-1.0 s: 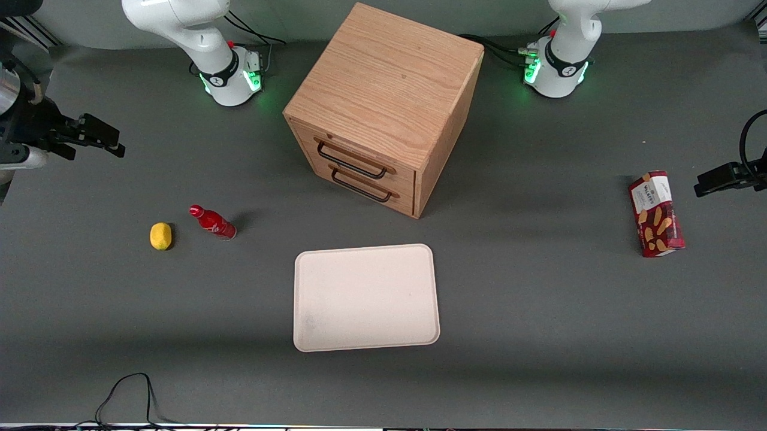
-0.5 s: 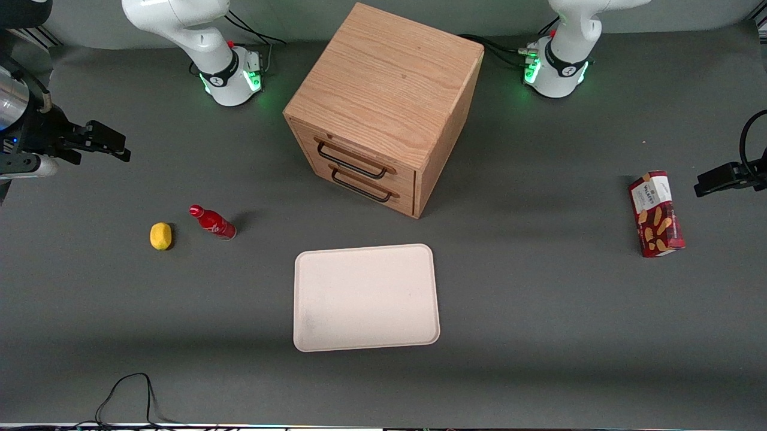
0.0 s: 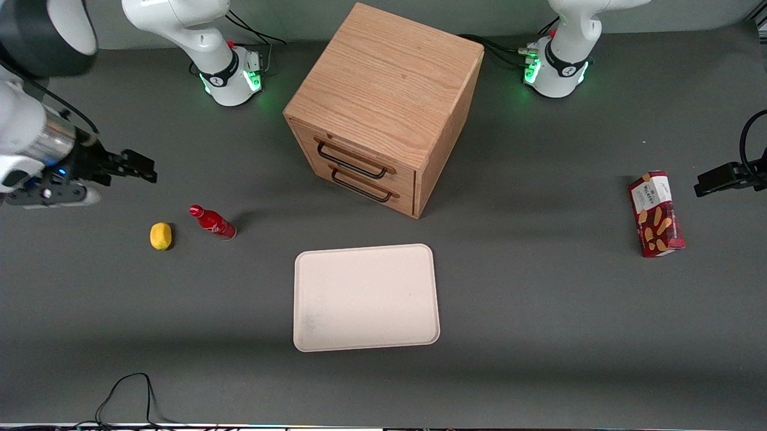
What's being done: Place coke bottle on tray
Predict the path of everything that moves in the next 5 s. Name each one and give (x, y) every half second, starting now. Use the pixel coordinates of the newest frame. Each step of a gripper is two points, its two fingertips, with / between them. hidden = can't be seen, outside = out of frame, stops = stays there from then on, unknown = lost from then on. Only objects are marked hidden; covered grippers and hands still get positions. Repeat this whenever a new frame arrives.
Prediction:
red coke bottle: (215, 223) (215, 223) (215, 223) (215, 223) (215, 223) (208, 221) (191, 217) (196, 224) (251, 263) (274, 286) (296, 310)
gripper: (113, 182)/(155, 179) (162, 213)/(198, 210) (181, 218)/(214, 216) (184, 216)/(215, 214) (196, 216)/(207, 216) (195, 215)/(206, 214) (162, 206)/(176, 204) (160, 212)/(176, 209) (228, 258)/(243, 253) (270, 291)/(283, 287) (289, 311)/(301, 306)

